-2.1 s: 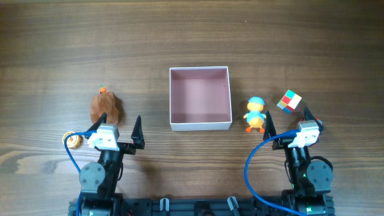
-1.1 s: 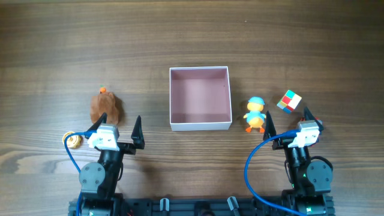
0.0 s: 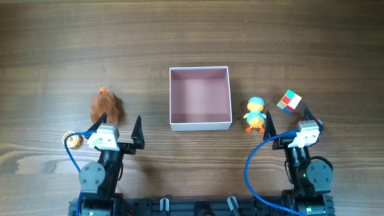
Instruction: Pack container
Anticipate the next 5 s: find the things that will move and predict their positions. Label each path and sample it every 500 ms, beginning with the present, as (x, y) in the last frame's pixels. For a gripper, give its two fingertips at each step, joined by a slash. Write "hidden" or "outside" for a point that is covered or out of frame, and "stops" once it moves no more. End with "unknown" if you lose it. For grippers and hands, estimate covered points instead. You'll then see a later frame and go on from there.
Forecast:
red toy truck: (309, 130) (309, 130) (309, 130) (309, 130) (307, 131) (278, 115) (244, 96) (212, 79) (214, 85) (215, 91) (215, 91)
robot's left gripper: (106, 115)/(137, 118) (106, 115)/(137, 117) (99, 108)/(132, 104) (102, 113)/(134, 108) stops
robot's right gripper: (269, 112)/(302, 108) (266, 113)/(298, 108) (277, 96)/(311, 101) (311, 102)/(340, 122) (296, 122)/(317, 138) (302, 126)/(311, 133) (313, 113)/(324, 121) (207, 85)/(219, 81) (213, 89)/(224, 88) (213, 85)/(235, 83) (283, 91)/(313, 104)

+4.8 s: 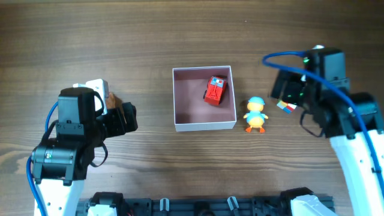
multicolored puzzle cube: (289, 101) (289, 101) (289, 103) hidden hidden (197, 85) hidden hidden hidden (199, 88) (199, 88)
toy duck with blue cap: (256, 115) (256, 115) (256, 115) (256, 115) (256, 115) (256, 115) (256, 115) (256, 115) (256, 115) (256, 115) (239, 100)
robot's right gripper: (279, 81)/(314, 91) (277, 97)/(302, 112) (280, 100)/(294, 111) (281, 91)/(293, 97) (192, 83)/(205, 80) (201, 93)/(214, 92) (196, 88)/(208, 86) (192, 94)/(209, 90) (215, 78)/(247, 77) (246, 110)/(275, 116) (245, 117)/(261, 119)

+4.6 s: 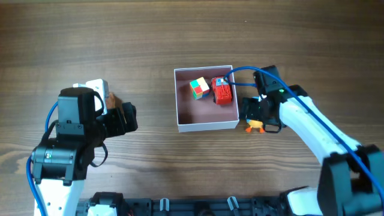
toy duck with blue cap: (256, 115) (235, 96) (215, 77) (198, 65) (193, 78) (188, 92) (190, 99) (190, 99) (190, 99) (190, 99) hidden
brown plush toy: (104, 108) (104, 108) (104, 108) (104, 108) (104, 108) (104, 108) (104, 108) (104, 108) (105, 109) (106, 109) (146, 107)
robot's left gripper: (102, 114)/(134, 109) (102, 114)/(134, 109) (102, 114)/(134, 109) (102, 114)/(134, 109) (102, 114)/(134, 109) (102, 114)/(134, 109) (101, 114)/(134, 109) (81, 115)/(113, 104) (92, 122)/(119, 113) (107, 122)/(109, 121) (173, 85)/(175, 86)
robot's right gripper: (244, 113)/(272, 119) (247, 117)/(258, 119) (258, 100)/(258, 100) (185, 76)/(186, 75) (184, 93)/(185, 93) (184, 95)/(192, 94) (193, 85)/(221, 80) (295, 93)/(329, 107) (282, 102)/(313, 113) stops

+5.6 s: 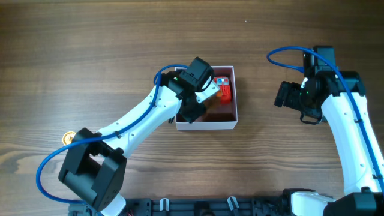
white box with pink interior: (206, 98) (206, 98) (206, 98) (205, 96) (202, 93) (201, 95) (199, 100) (197, 105) stops
red toy truck: (222, 91) (222, 91) (222, 91) (221, 90) (220, 89) (218, 90) (215, 91) (211, 93) stops
multicolored puzzle cube: hidden hidden hidden hidden (204, 83) (201, 85) (197, 89) (193, 93) stops
brown plush toy: (205, 104) (205, 107) (204, 110) (200, 109) (194, 107) (196, 110) (197, 113) (199, 117) stops
robot's left gripper: (188, 105)/(196, 115) (182, 97)/(201, 118) (210, 105)/(210, 106) (194, 115)/(195, 116) (182, 111)/(185, 112) (187, 122)/(189, 123) (187, 129)/(189, 130) (174, 116)/(201, 128) (68, 114)/(99, 94) (56, 151)/(74, 125) (64, 154)/(81, 130)

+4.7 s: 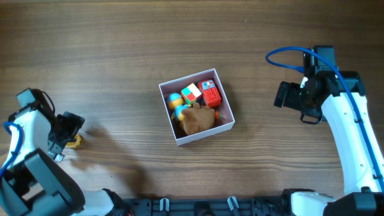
brown plush toy: (199, 119) (199, 119) (199, 119) (199, 119) (199, 119) (199, 119) (192, 118) hidden hidden hidden (188, 119)
small round gold toy: (72, 140) (72, 140) hidden hidden (188, 100) (177, 95) (172, 93) hidden hidden hidden (209, 127)
robot's left gripper: (62, 155)/(79, 131) (68, 153)/(85, 130) (72, 147)/(81, 135) (76, 129)/(85, 118) (178, 103)/(192, 108) (174, 100)/(187, 104) (161, 96)/(174, 98) (177, 102)/(190, 107) (201, 119)/(212, 127) (197, 111)/(218, 126) (91, 78)/(127, 71)
robot's right gripper: (280, 101)/(312, 111) (280, 101)/(312, 111) (280, 101)/(312, 111) (280, 101)/(312, 111) (273, 100)/(303, 109) (252, 120)/(266, 122) (225, 123)/(240, 123) (262, 93)/(283, 101) (271, 97)/(292, 105) (270, 97)/(293, 104) (261, 68)/(292, 72)

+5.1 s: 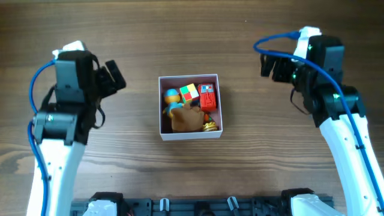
robot's left gripper: (82, 81)/(116, 69) (95, 101)/(126, 90) (93, 116)/(127, 110) (70, 117)/(103, 105) (66, 120)/(101, 110) (71, 127)/(106, 117) (82, 149)/(114, 140) (82, 150)/(114, 140) (82, 150)/(114, 140) (90, 121)/(124, 119) (102, 116)/(133, 116)
robot's right gripper: (263, 56)/(294, 60) (284, 88)/(319, 94) (287, 128)/(322, 134) (291, 118)/(326, 127) (292, 122)/(328, 129) (295, 125)/(330, 133) (291, 117)/(325, 120) (265, 113)/(296, 109) stops

